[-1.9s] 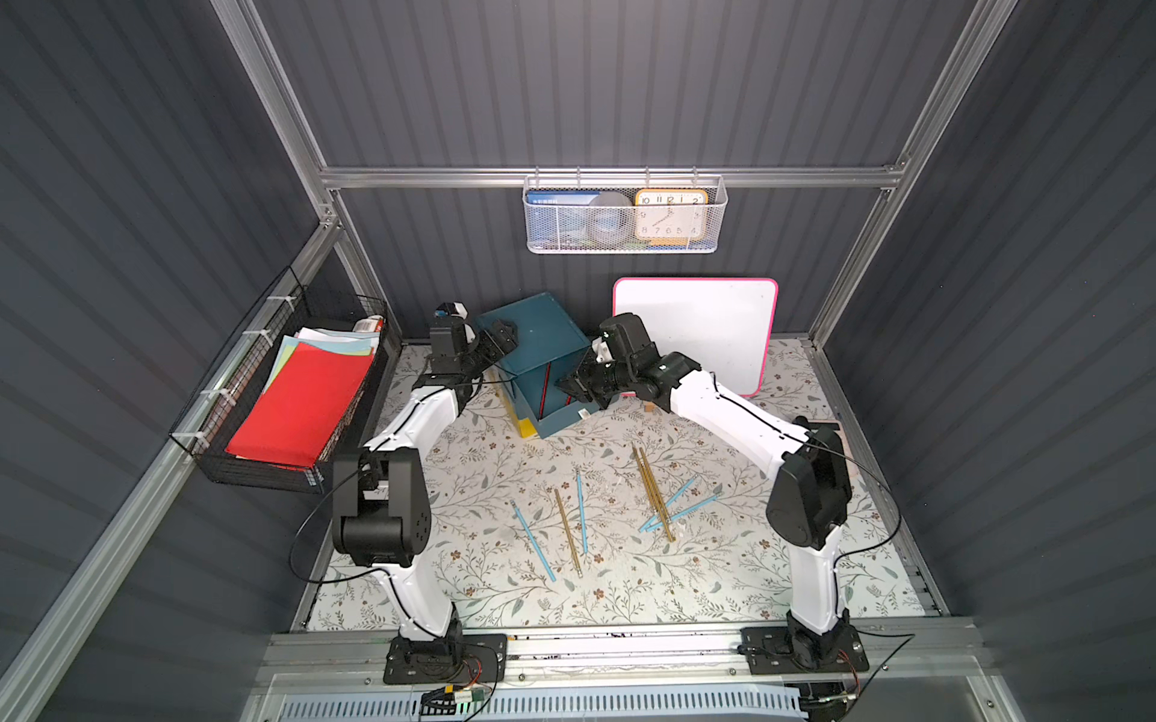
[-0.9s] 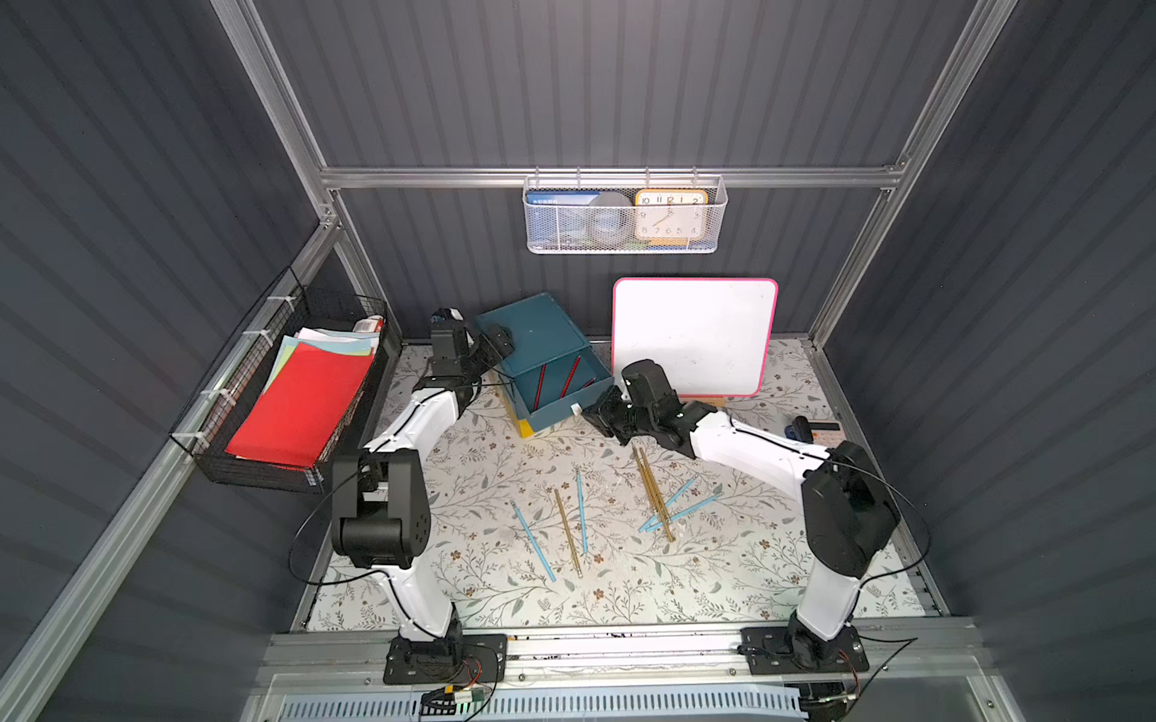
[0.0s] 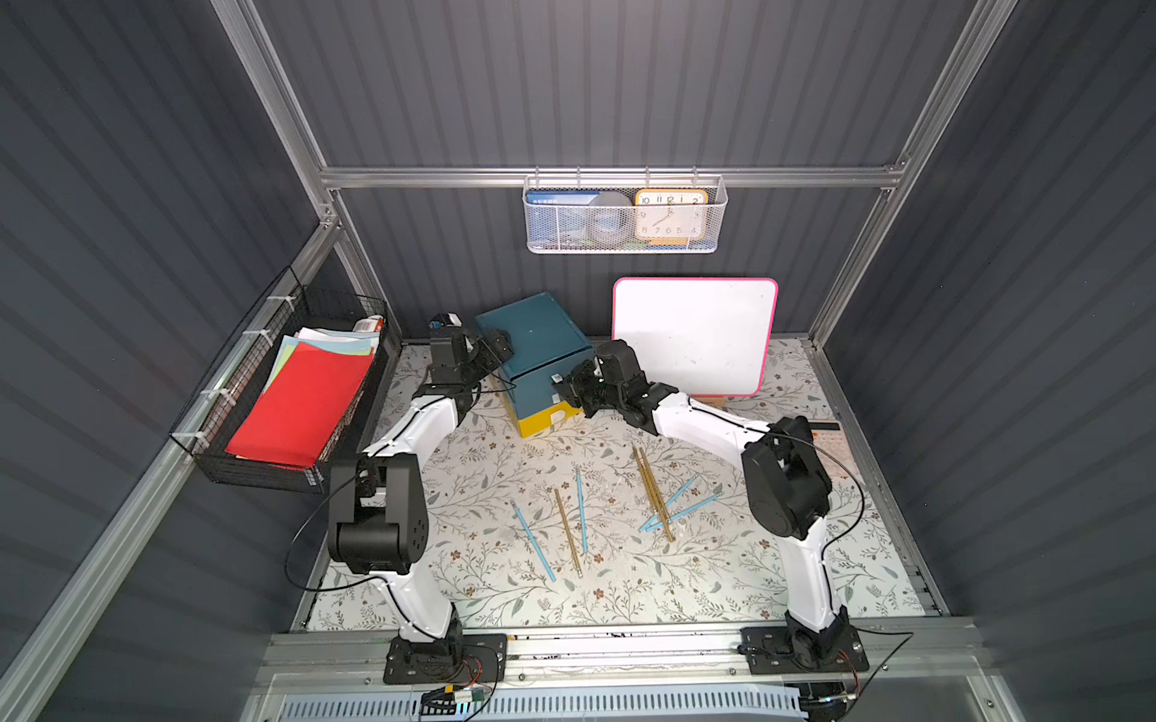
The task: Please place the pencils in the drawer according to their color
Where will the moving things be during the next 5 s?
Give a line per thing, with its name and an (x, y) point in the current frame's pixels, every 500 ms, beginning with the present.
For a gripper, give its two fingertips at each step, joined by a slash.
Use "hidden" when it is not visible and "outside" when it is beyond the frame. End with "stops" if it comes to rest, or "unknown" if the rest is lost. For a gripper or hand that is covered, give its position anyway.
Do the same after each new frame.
right gripper: (556, 388)/(560, 383) (550, 386)/(554, 380) (558, 395)/(561, 387) (568, 406)/(568, 395) (563, 402)/(561, 392) (560, 401)/(558, 392) (558, 401)/(558, 396) (565, 409)/(565, 406) (575, 425)/(575, 421) (583, 433)/(583, 429) (589, 437)/(587, 428)

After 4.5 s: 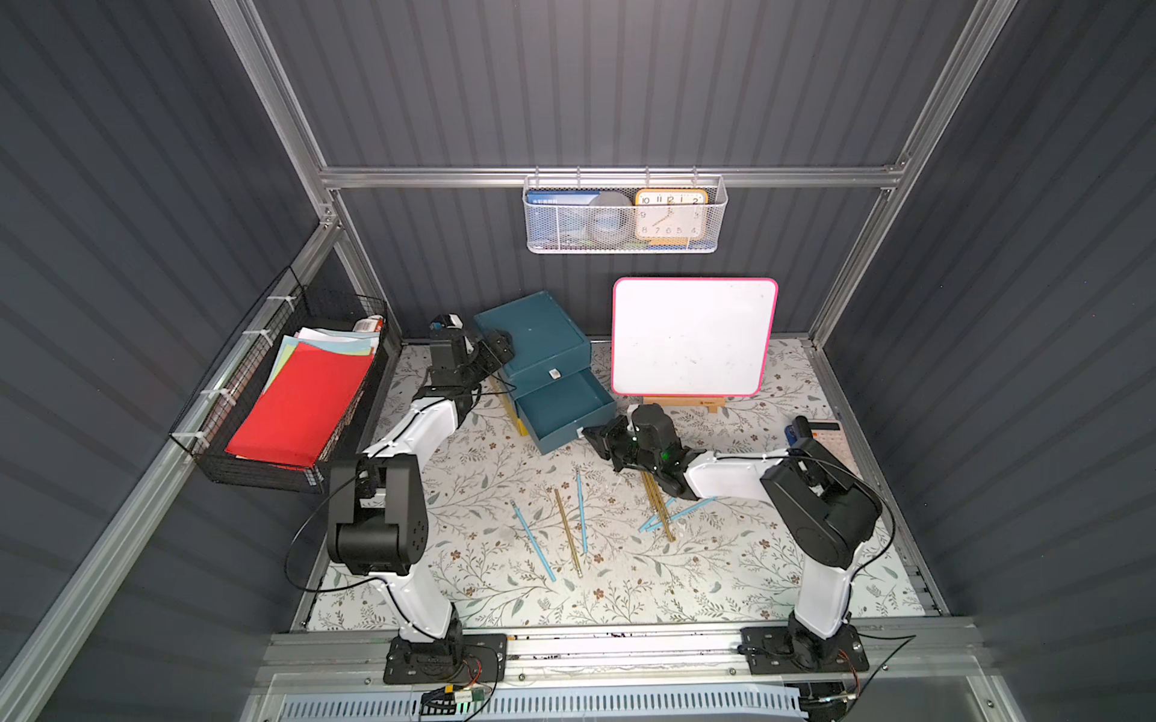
yellow pencil: (656, 487) (656, 487) (656, 487) (656, 487) (656, 487) (656, 487) (660, 487) (660, 486) (656, 480) (625, 444) (594, 408)
yellow pencil: (645, 480) (645, 480) (645, 480) (645, 480) (645, 480) (644, 480) (638, 481) (616, 484) (600, 484) stops
right gripper: (583, 433)/(583, 430) (589, 437)/(587, 428) (631, 444)/(629, 435) (648, 460)/(651, 454) (659, 478)/(668, 477) (655, 484)/(664, 484) (655, 486)/(663, 486) (657, 484)/(662, 484) (652, 478)/(657, 478) (622, 445)/(626, 442) (593, 412)/(594, 406)

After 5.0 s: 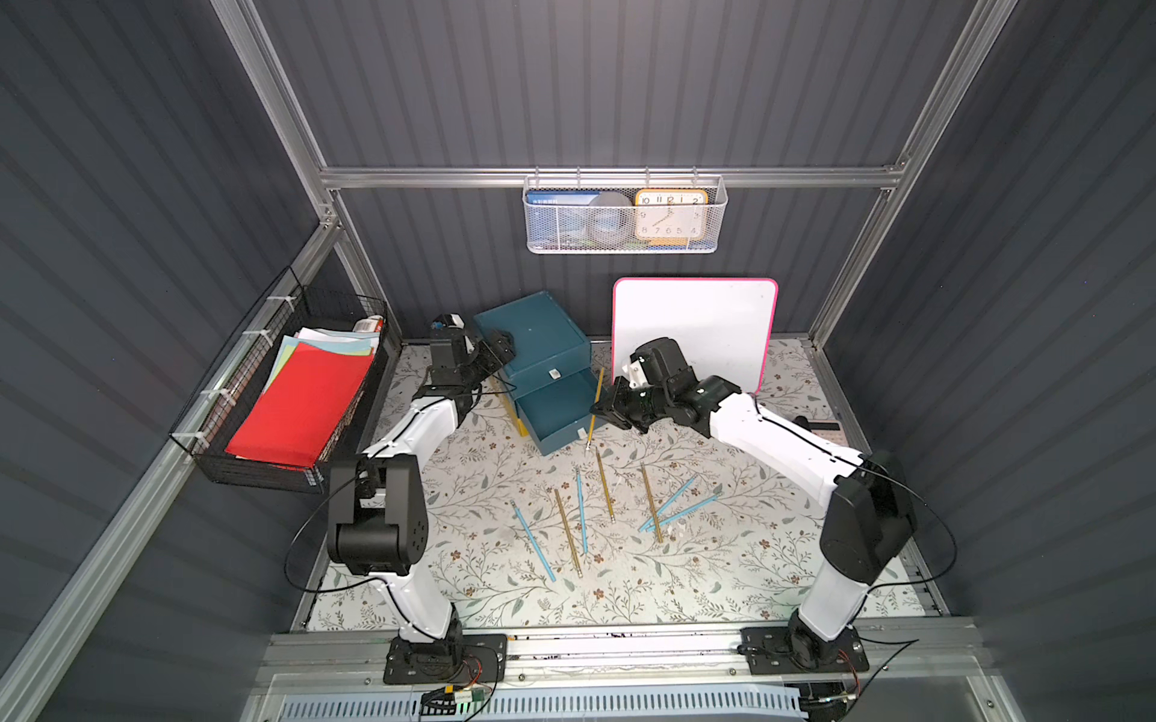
yellow pencil: (594, 408) (567, 403) stops
right gripper: (592, 412)/(594, 406) (567, 406)/(569, 402) (556, 401)/(559, 396) (559, 404)/(562, 398) (558, 406)/(562, 400) (561, 401)/(564, 395) (565, 401)/(571, 393) (564, 401)/(571, 390) (585, 404)/(591, 393) (632, 473)/(643, 471) (639, 491)/(652, 491)

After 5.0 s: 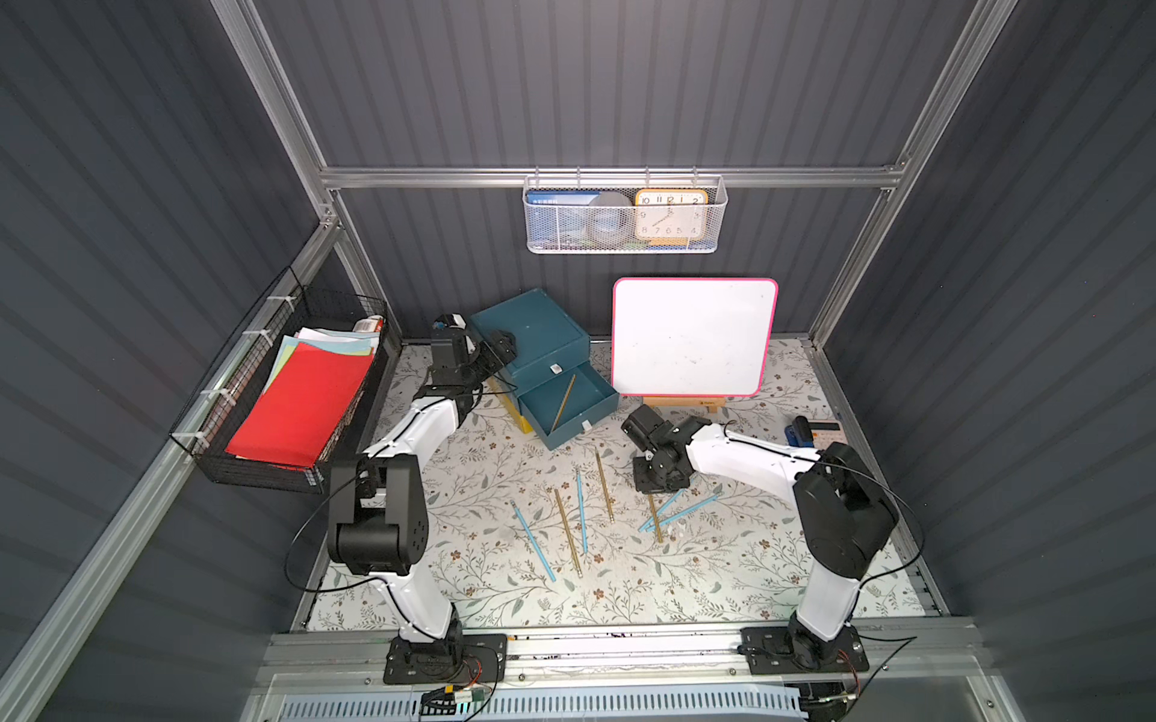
yellow pencil: (652, 504) (653, 504) (654, 504) (641, 488) (607, 450) (575, 416) (568, 404) stops
right gripper: (639, 491)/(652, 491) (642, 498)/(655, 497) (647, 500)/(654, 498) (637, 483)/(643, 482) (604, 445)/(609, 444) (574, 412)/(578, 408) (569, 399)/(573, 394) (567, 392)/(571, 386) (569, 391)/(574, 383) (582, 395)/(587, 386) (599, 461)/(609, 458)

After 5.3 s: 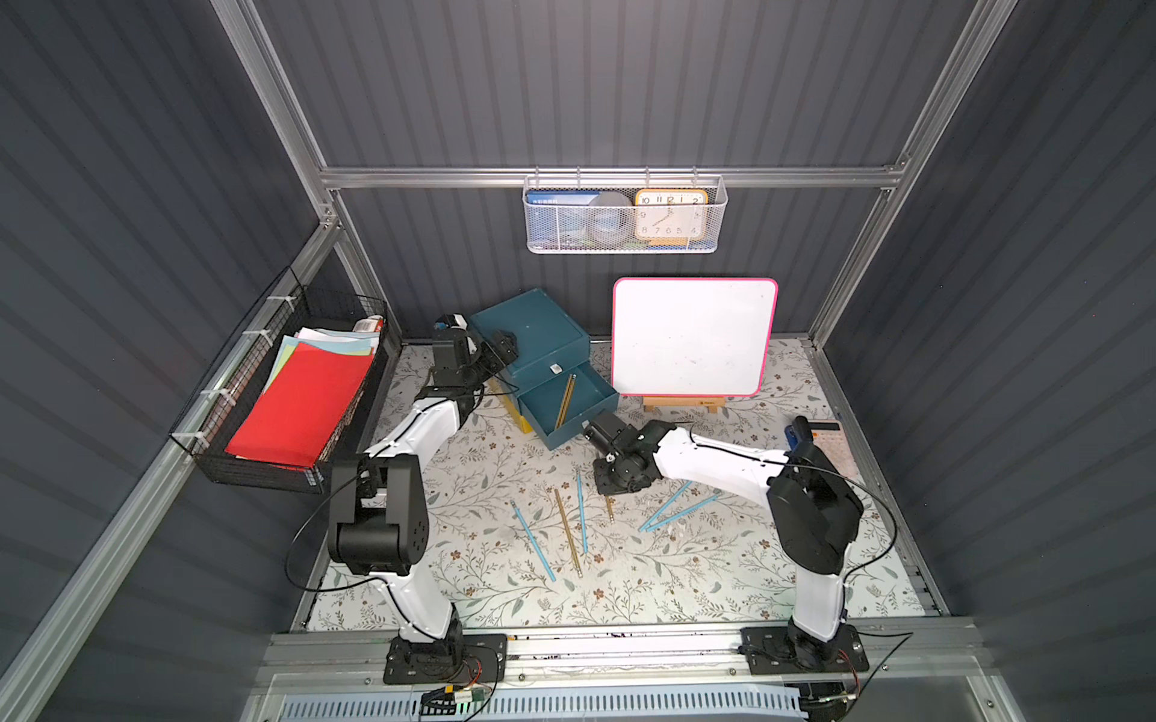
yellow pencil: (603, 486) (603, 486) (604, 486) (608, 486) (609, 482) (601, 471) (584, 444) (567, 413) (564, 405) stops
right gripper: (598, 493)/(610, 491) (598, 504)/(612, 502) (600, 508)/(613, 505) (606, 514)/(616, 512) (612, 517)/(618, 515) (605, 503)/(610, 503) (584, 466)/(590, 464) (564, 428)/(567, 424) (559, 415)/(562, 410) (556, 407)/(562, 401) (561, 417)/(569, 410)

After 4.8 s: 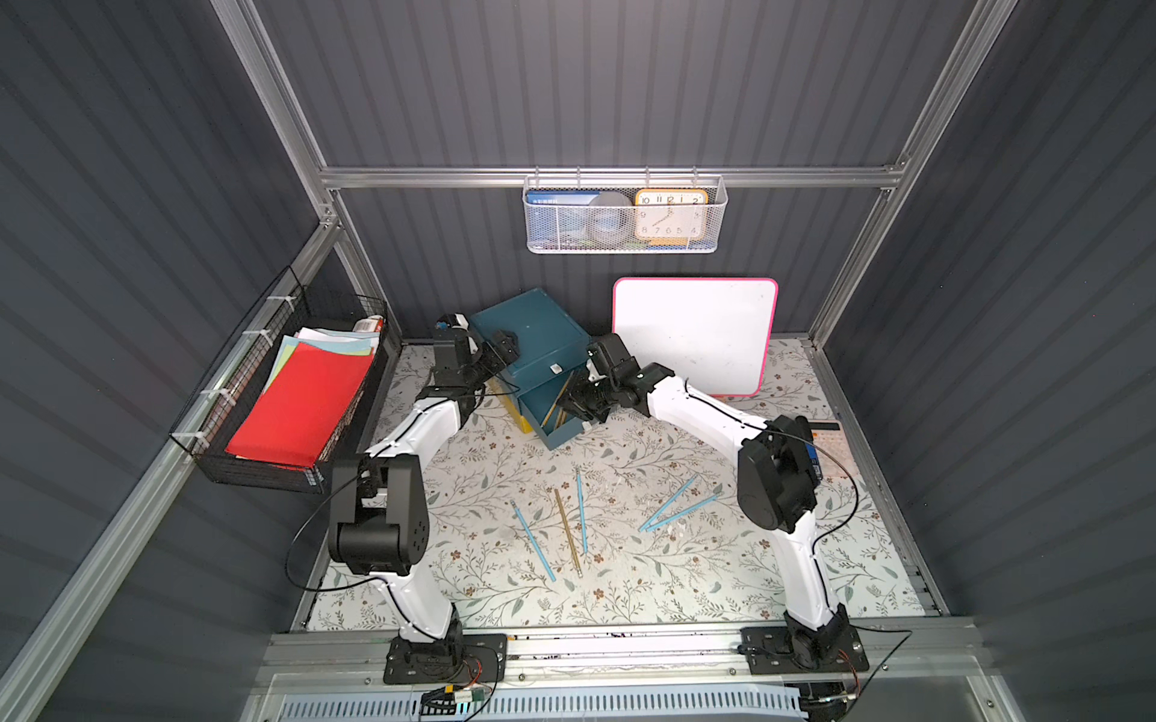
yellow pencil: (567, 531) (567, 531) (567, 531) (567, 531) (567, 531) (567, 531) (567, 531) (567, 522) (567, 490) (566, 437) (560, 414)
right gripper: (556, 406)/(564, 399) (567, 430)/(574, 422) (564, 517)/(576, 512) (561, 548)/(575, 543) (563, 556)/(577, 549) (571, 554)/(578, 551) (571, 556)/(578, 552) (573, 550)/(580, 546) (573, 522)/(578, 520) (563, 451)/(568, 449) (555, 426)/(559, 421)

